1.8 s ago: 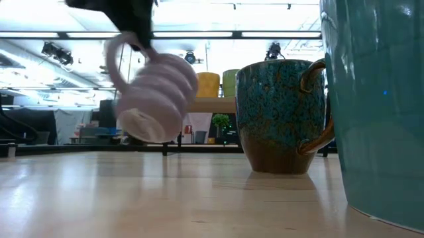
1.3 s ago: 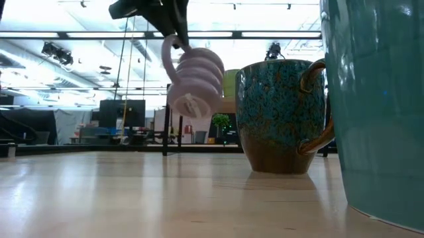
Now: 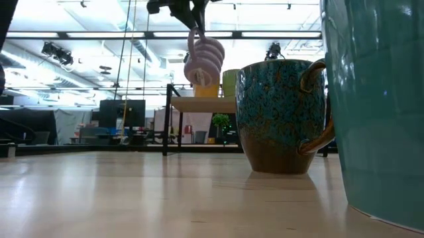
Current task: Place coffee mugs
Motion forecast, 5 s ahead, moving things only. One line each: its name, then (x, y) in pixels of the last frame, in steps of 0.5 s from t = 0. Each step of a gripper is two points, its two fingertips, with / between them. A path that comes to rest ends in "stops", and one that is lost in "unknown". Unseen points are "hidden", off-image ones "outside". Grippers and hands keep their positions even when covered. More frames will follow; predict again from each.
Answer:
pink ribbed mug: (203, 59) (201, 68) (201, 73) (202, 75) (204, 77) stops
robot's left gripper: (198, 33)/(202, 32) (198, 45)/(202, 45) (199, 47)/(203, 47) (191, 59)/(195, 59) (191, 64)/(195, 64) (193, 65)/(198, 64) (195, 63)/(204, 62) (201, 29)/(210, 26) (221, 25)/(227, 20) outside (222, 19)/(219, 9)

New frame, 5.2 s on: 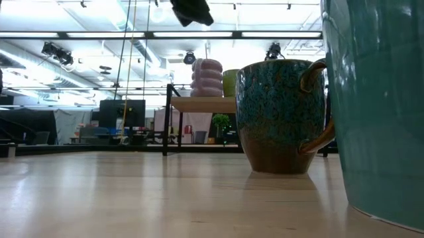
blue and brown speckled mug: (282, 116) (282, 116) (282, 116) (282, 116) (282, 116) (281, 114) (279, 110) (278, 106) (254, 66) (247, 52) (249, 56)
robot's left gripper: (211, 23)/(207, 12) (173, 28)/(169, 18) (147, 24)/(147, 15) (132, 26)/(132, 17) (129, 29)/(130, 22) (128, 27)/(129, 20) (128, 27)/(129, 21) (127, 25)/(128, 18) (122, 18)/(123, 11) stops
robot's right gripper: outside outside (240, 17)/(240, 30) (244, 47)/(238, 62) (259, 79)/(250, 89) (269, 103)/(262, 109) (270, 112)/(266, 115) (265, 112)/(265, 114) (246, 68)/(246, 70) (249, 51)/(250, 52) (249, 55)/(250, 56)

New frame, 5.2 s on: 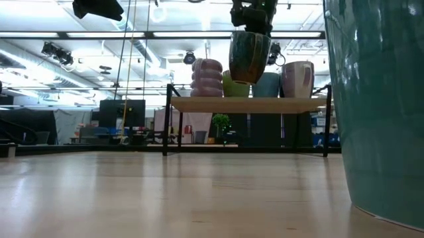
blue and brown speckled mug: (250, 57) (247, 65) (244, 72) stops
robot's left gripper: (122, 19)/(123, 13) (122, 19)/(124, 13) (122, 19)/(124, 13) (122, 20)/(124, 13) (122, 19)/(124, 13) (122, 19)/(124, 13) (122, 19)/(124, 13) (122, 19)/(124, 13) (121, 20)/(122, 13) (120, 21)/(121, 13) (119, 16)/(122, 4)
robot's right gripper: (249, 57)/(249, 58) (243, 70)/(244, 70) (246, 73)/(247, 73) (245, 72)/(246, 73) (245, 72)/(247, 73) (246, 72)/(248, 74) (244, 61)/(246, 62) (245, 52)/(247, 54) (235, 15)/(237, 23) outside outside

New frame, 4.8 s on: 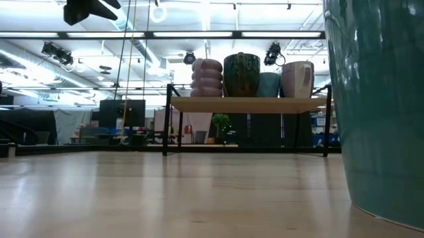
robot's left gripper: (118, 19)/(120, 9) (136, 3)/outside outside outside outside outside outside outside outside outside outside
robot's right gripper: outside outside outside outside outside (389, 50)/(357, 61) outside outside outside outside (379, 22)/(330, 49)

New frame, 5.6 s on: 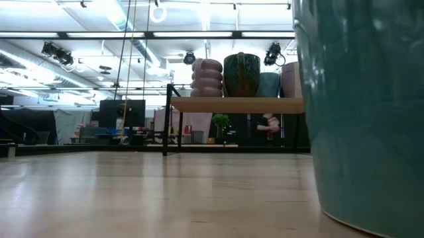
teal mug with white handle: (380, 107) (354, 99) (364, 106) (325, 112) (285, 119) (270, 122) stops
robot's left gripper: outside outside outside (144, 7)/outside (147, 17)/(148, 6) (157, 22)/(159, 9) (186, 34)/(192, 24) (195, 57)/(204, 49) (195, 58)/(205, 51) (197, 68)/(207, 62) (203, 64)/(210, 57)
robot's right gripper: (347, 52)/(343, 56) (346, 75)/(348, 77) (375, 75)/(379, 74) (314, 85)/(317, 85) (280, 103)/(283, 103) (281, 100)/(289, 101) (286, 70)/(295, 75) (309, 29)/(314, 36) (315, 6)/(318, 15) (312, 12)/(315, 21) (315, 12)/(317, 22)

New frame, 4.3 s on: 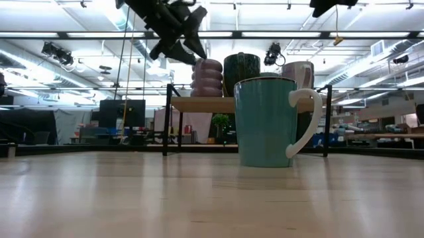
pink ribbed mug: (207, 78) (207, 78) (207, 77) (207, 77) (207, 77) (205, 77) (204, 77) (203, 76) (203, 76) (195, 72) (191, 70)
robot's left gripper: (197, 63)/(206, 57) (205, 65)/(212, 59) (196, 48)/(202, 41) (192, 51)/(199, 47) (195, 61)/(203, 58) (190, 72)/(198, 69) (189, 73)/(198, 70) (191, 72)/(196, 71) (192, 72)/(194, 71) (186, 64)/(188, 63) (179, 66)/(181, 66)
robot's right gripper: (312, 8)/(314, 17) (315, 12)/(317, 22) (315, 12)/(317, 22) (307, 12)/(310, 22) (307, 12)/(310, 22) (303, 9)/(306, 19) (301, 7)/(304, 18) (302, 7)/(305, 17) (302, 6)/(305, 17) (302, 5)/(305, 16) (300, 3)/(303, 14)

